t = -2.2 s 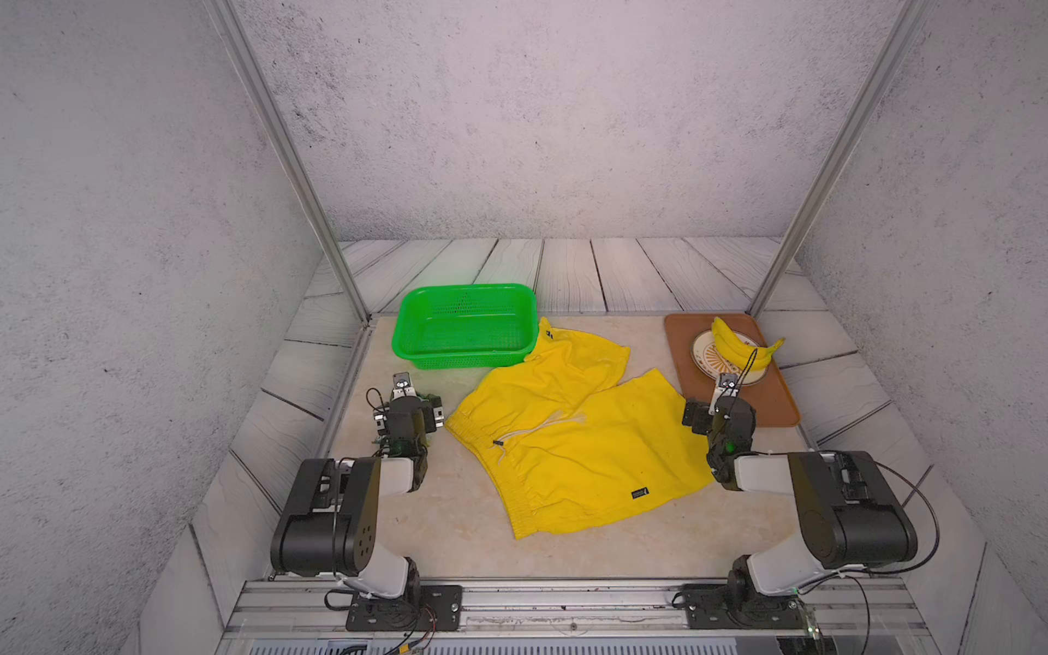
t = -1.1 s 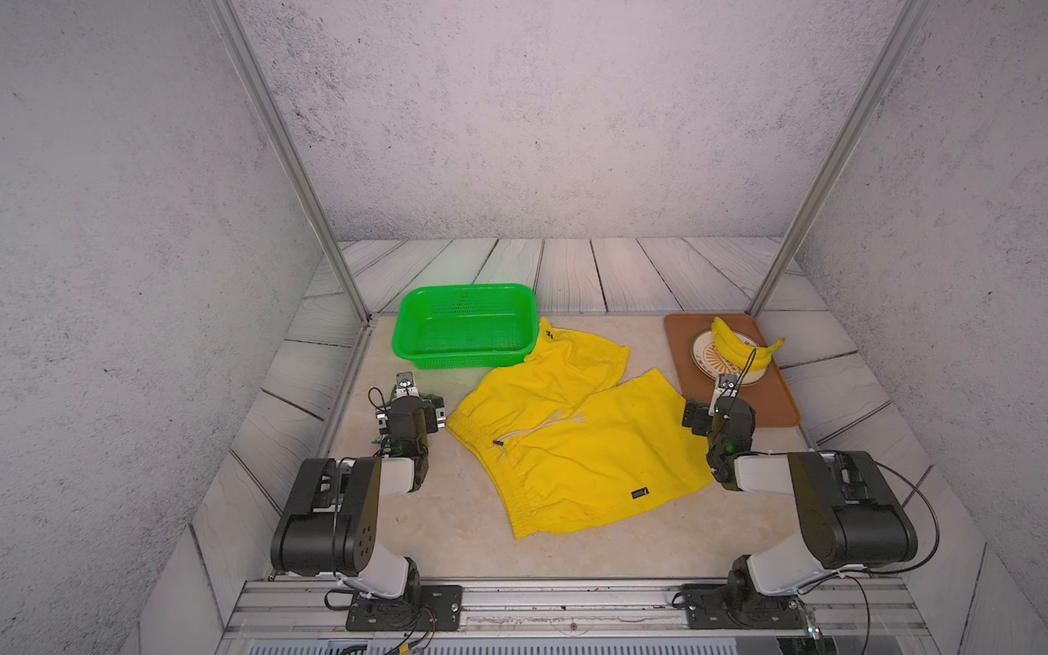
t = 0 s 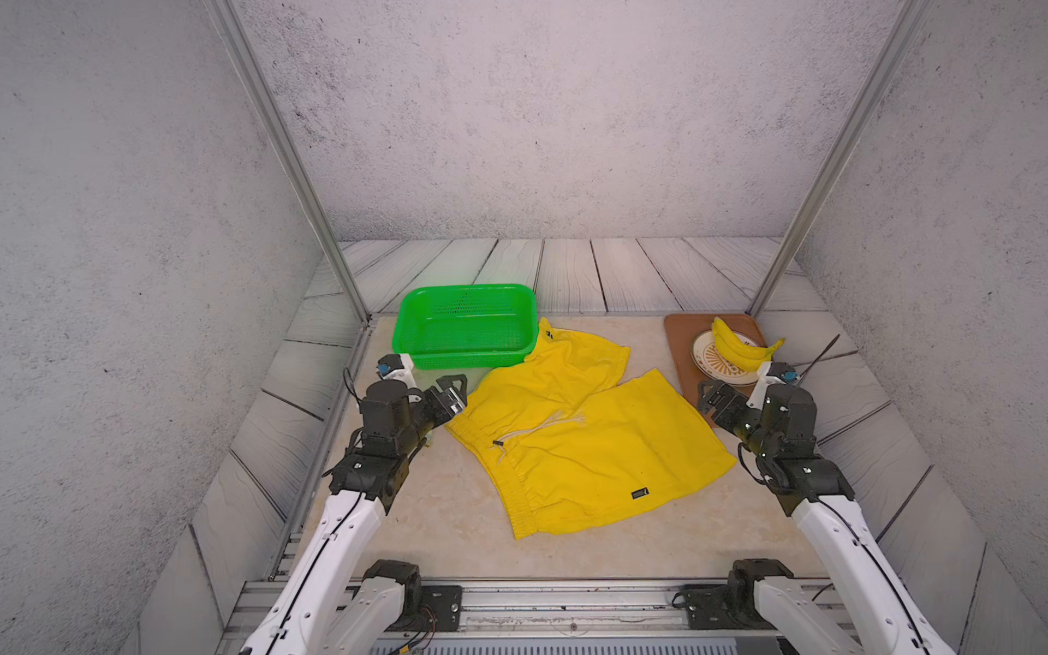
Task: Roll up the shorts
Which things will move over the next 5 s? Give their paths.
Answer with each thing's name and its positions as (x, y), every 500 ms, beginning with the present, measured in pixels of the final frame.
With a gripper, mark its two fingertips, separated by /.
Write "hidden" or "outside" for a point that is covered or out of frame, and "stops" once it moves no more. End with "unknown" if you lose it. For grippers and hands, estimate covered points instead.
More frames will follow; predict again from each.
yellow shorts: (585, 436) (585, 436) (585, 436) (584, 435) (581, 434) (578, 437) (578, 437) (576, 435) (589, 434) (614, 438) (606, 434)
robot's left gripper: (436, 394)/(465, 378) (486, 501)/(501, 495) (503, 526)/(524, 526) (518, 527)/(520, 527) (497, 509)/(498, 509) (486, 518)/(501, 519) (491, 529)/(505, 530) (494, 526)/(495, 526) (494, 493)/(495, 493) (529, 515)/(530, 515) (495, 488)/(496, 488)
robot's right gripper: (701, 383)/(736, 404) (678, 442)/(703, 458) (673, 463)/(698, 481) (672, 464)/(697, 482) (685, 469)/(714, 489) (697, 474)/(723, 493) (698, 471)/(719, 486) (704, 472)/(705, 473) (737, 429)/(738, 430) (781, 404)/(782, 405) (726, 352)/(727, 353)

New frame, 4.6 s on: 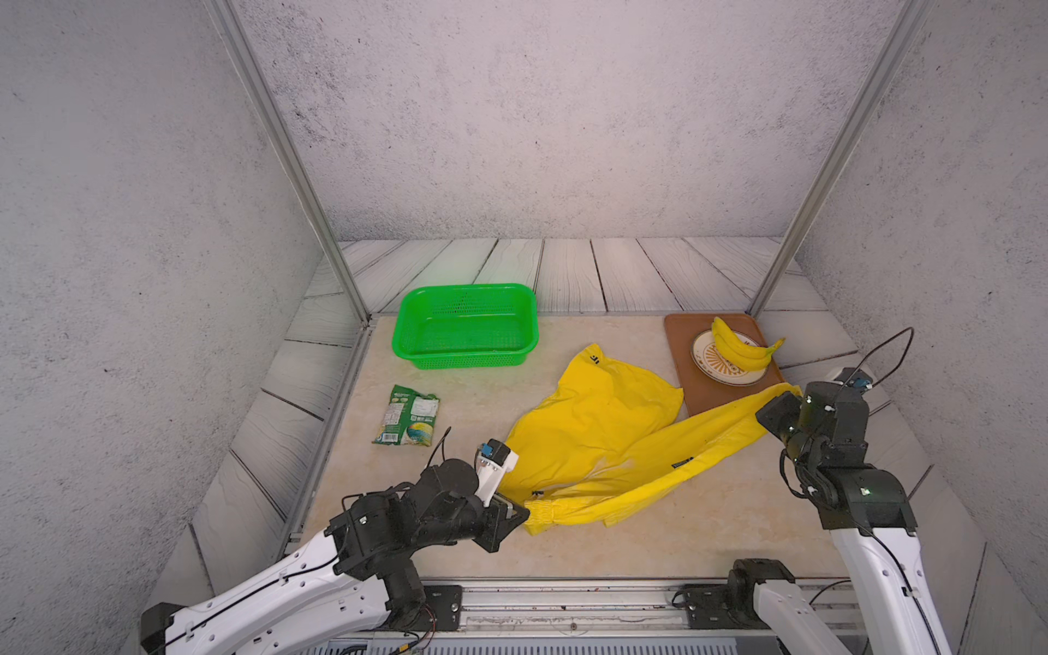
yellow shorts: (619, 439) (603, 433) (597, 429) (592, 428) (587, 431) (585, 434) (583, 434) (579, 436) (573, 439) (570, 442) (566, 444)
robot's left gripper: (526, 513)/(526, 514) (491, 484)/(491, 484) (477, 479)/(478, 479) (466, 469)/(467, 468) (464, 471)/(465, 470) (461, 468)/(468, 466) (456, 460)/(478, 451) (505, 477)/(522, 474) (476, 492)/(493, 488) (466, 483)/(487, 478) (474, 505)/(488, 501)
robot's right gripper: (782, 399)/(783, 400) (712, 343)/(713, 344) (710, 346)/(711, 346) (663, 327)/(664, 327) (644, 339)/(645, 339) (641, 337)/(646, 339) (647, 328)/(662, 334) (628, 405)/(643, 409) (648, 431)/(663, 435) (668, 412)/(688, 418) (670, 424)/(672, 425)

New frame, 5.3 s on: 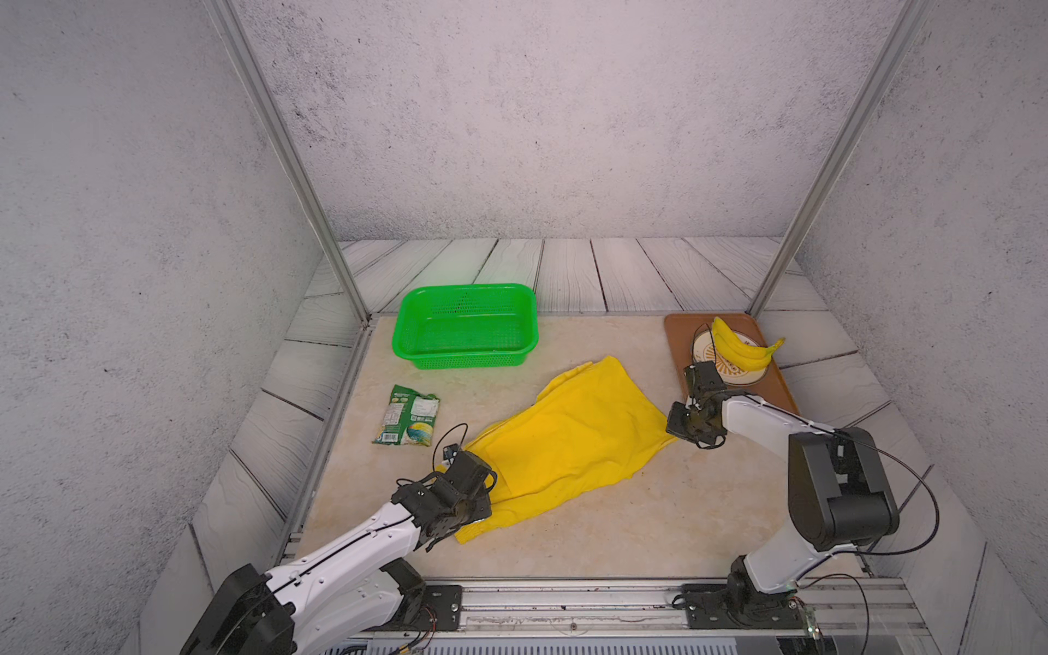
yellow shorts: (563, 445) (559, 448) (552, 450) (571, 432) (590, 417) stops
robot's left gripper: (472, 505)/(482, 502) (466, 507)/(484, 502) (449, 510)/(473, 504) (487, 508)/(500, 507) (523, 482)/(547, 482) (470, 462)/(500, 453) (477, 471)/(508, 462) (501, 460)/(506, 458) stops
robot's right gripper: (679, 431)/(680, 431) (677, 421)/(685, 425) (625, 448)/(634, 450) (618, 424)/(626, 425) (636, 401)/(646, 403) (557, 458)/(566, 457) (549, 489)/(557, 488) (547, 487)/(556, 486) (546, 505)/(567, 484) (535, 526)/(550, 495) (523, 529)/(547, 488)

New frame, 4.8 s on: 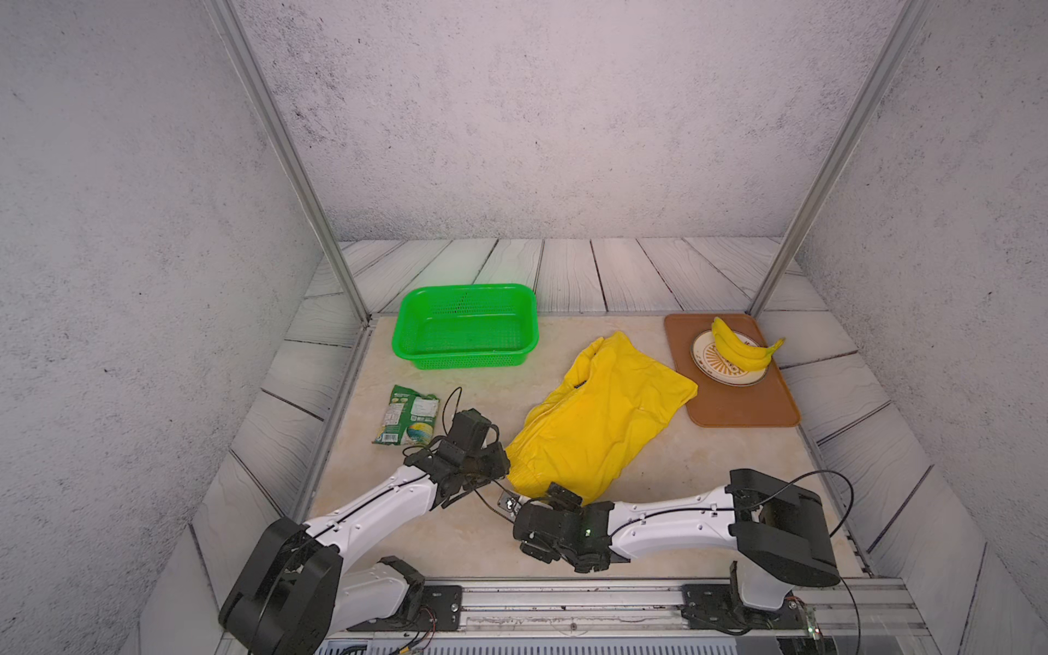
robot's left gripper: (506, 465)/(509, 464) (507, 464)/(509, 463) (489, 468)/(508, 457) (460, 456)/(482, 442) (460, 475)/(480, 463) (472, 476)/(493, 460) (499, 446)/(513, 435) (511, 440)/(513, 439) (500, 449)/(502, 447) stops
robot's right gripper: (528, 533)/(548, 493) (526, 506)/(547, 480) (534, 499)/(537, 494) (516, 504)/(519, 500) (516, 487)/(519, 487) (520, 482)/(522, 483) (527, 472)/(530, 474) (541, 470)/(552, 472) (547, 493)/(570, 473) (523, 506)/(539, 476) (525, 503)/(538, 475)

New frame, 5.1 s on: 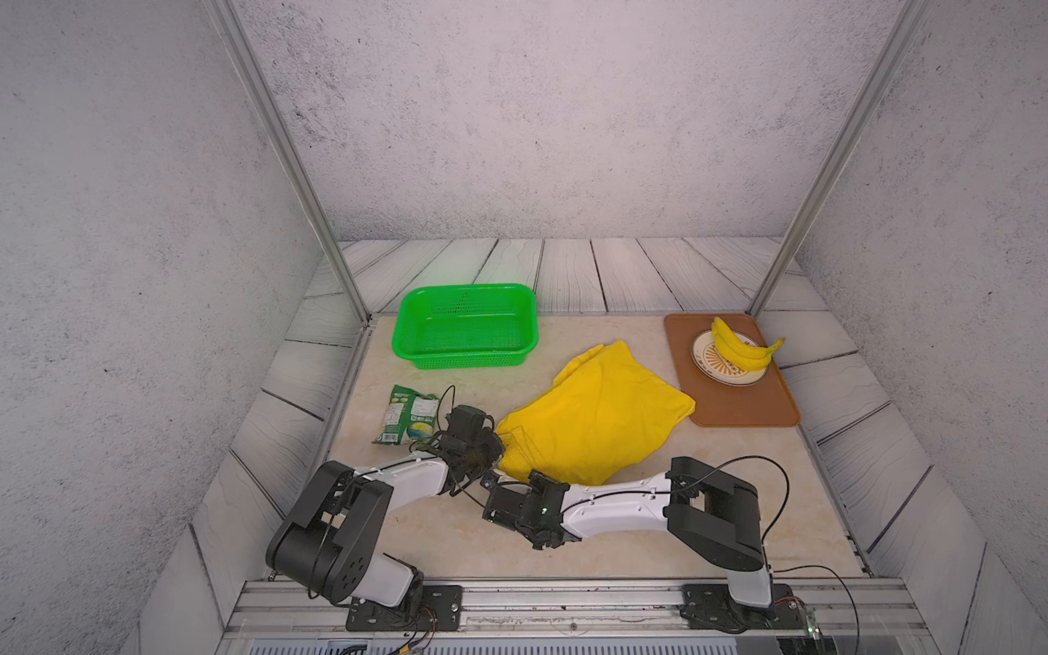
yellow shorts: (596, 418) (596, 419) (595, 425) (600, 426) (609, 424) (612, 424) (619, 424) (621, 424) (623, 420) (622, 414) (610, 416)
robot's left gripper: (501, 451)/(503, 449) (482, 455)/(499, 437) (470, 457)/(490, 440) (495, 450)/(515, 434) (519, 434)/(541, 419) (512, 425)/(536, 411) (534, 424)/(561, 414) (537, 425)/(563, 417) (538, 427)/(562, 418) (537, 428)/(560, 418) (515, 433)/(539, 419)
robot's right gripper: (526, 499)/(538, 475) (529, 493)/(533, 488) (536, 482)/(539, 481) (547, 469)/(549, 471) (554, 464)/(555, 466) (558, 463)/(559, 465) (563, 462)/(566, 467) (587, 456)/(605, 457) (559, 481)/(585, 462) (550, 479)/(573, 457) (545, 476)/(553, 469)

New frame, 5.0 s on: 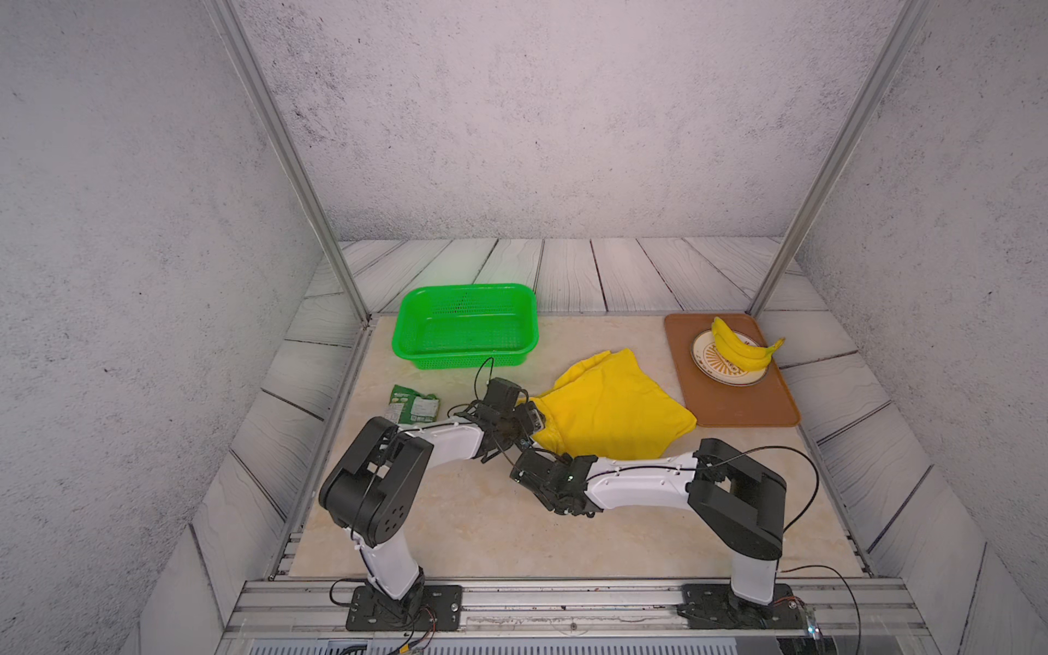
yellow shorts: (612, 414) (576, 436) (576, 439) (581, 437) (581, 437) (581, 437) (581, 437) (581, 439) (581, 446) (588, 447) (593, 447)
robot's left gripper: (519, 432)/(543, 418) (472, 437)/(496, 418) (481, 459)/(506, 442) (516, 444)/(522, 439) (519, 442)/(522, 440) (520, 442)/(522, 440) (520, 442)/(523, 440) (518, 444)/(521, 441) (490, 437)/(513, 420) (513, 442)/(537, 427) (536, 431)/(540, 428)
robot's right gripper: (547, 476)/(555, 468) (527, 488)/(533, 484) (527, 478)/(530, 479) (530, 474)/(536, 477) (547, 473)/(570, 463) (531, 487)/(559, 465) (520, 490)/(553, 464) (528, 474)/(538, 467) (536, 478)/(542, 476) (547, 476)/(550, 477) (550, 475)/(562, 479)

